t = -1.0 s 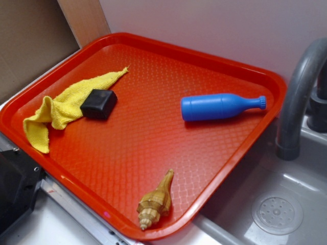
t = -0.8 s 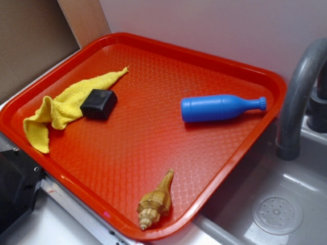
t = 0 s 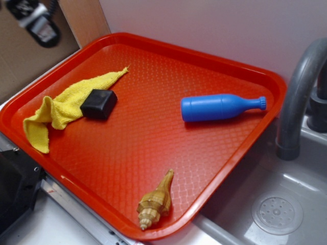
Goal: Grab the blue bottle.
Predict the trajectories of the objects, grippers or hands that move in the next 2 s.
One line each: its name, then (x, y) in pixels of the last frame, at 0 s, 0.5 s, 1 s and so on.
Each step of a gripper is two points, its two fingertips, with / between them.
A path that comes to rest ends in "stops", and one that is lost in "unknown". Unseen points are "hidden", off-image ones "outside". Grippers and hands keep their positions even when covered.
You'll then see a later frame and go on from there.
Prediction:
black robot gripper: (51, 45)/(51, 11) (122, 82)/(130, 52) (182, 118)/(195, 90) (196, 135)/(207, 100) (200, 134)/(209, 102)

